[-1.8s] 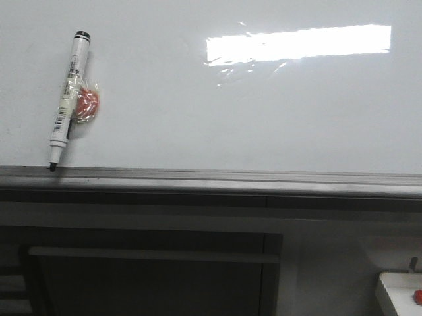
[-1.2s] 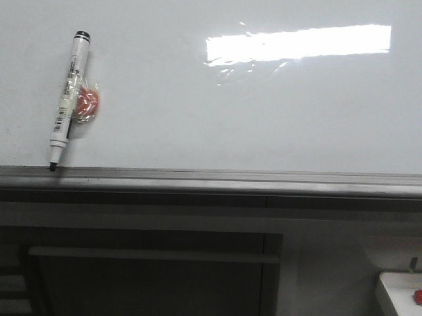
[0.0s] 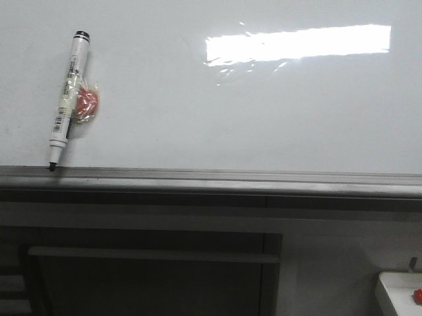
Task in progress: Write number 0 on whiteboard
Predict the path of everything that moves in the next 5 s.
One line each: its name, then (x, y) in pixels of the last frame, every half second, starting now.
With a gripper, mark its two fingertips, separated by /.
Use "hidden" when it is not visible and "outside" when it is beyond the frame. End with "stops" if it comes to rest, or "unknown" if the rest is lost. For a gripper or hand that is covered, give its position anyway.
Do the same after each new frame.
white marker with red magnet: (71, 100) (71, 100) (71, 100) (71, 100) (71, 100) (71, 100) (71, 100) (74, 86) (86, 60) (118, 75) (147, 122)
left gripper: outside outside outside outside outside (71, 95)/(33, 67) (77, 119)/(42, 96) (79, 128)/(50, 109) (79, 122)/(57, 100) (97, 148)/(76, 106) (119, 183)/(102, 145)
right gripper: outside outside outside outside outside outside outside outside outside (311, 49)/(328, 24) (213, 96)/(219, 78)

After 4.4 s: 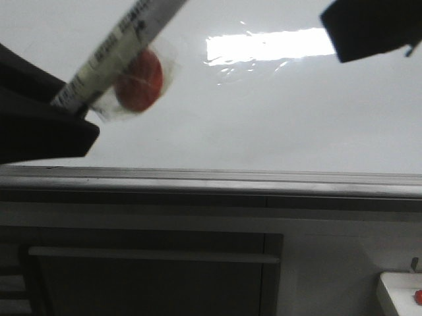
white marker with red magnet: (112, 66) (141, 113) (157, 117) (164, 93) (158, 82) (150, 80) (158, 66) (173, 29) (176, 67) (157, 90) (136, 90)
left gripper: (92, 142)/(71, 99) (115, 176)/(97, 137) outside outside outside outside outside outside outside outside outside
right gripper: (331, 39)/(349, 13) (233, 87)/(241, 67) (195, 90)/(200, 75) (199, 64)/(204, 53) (188, 54)/(194, 46) (171, 55)/(180, 50) (176, 43)/(185, 39) (194, 5)/(203, 2) (199, 45)/(207, 40) (176, 68)/(185, 63) (157, 62)/(165, 54)

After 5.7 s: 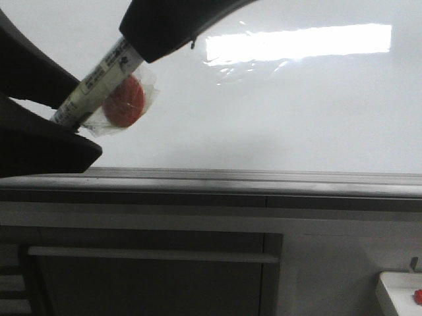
white marker with red magnet: (107, 84) (60, 55) (16, 41) (23, 59) (31, 68) stops
left gripper: (95, 158)/(76, 95) (60, 113)/(34, 71) (24, 84)/(2, 41) (35, 97)/(30, 43) (45, 104)/(47, 47) outside outside outside outside outside outside

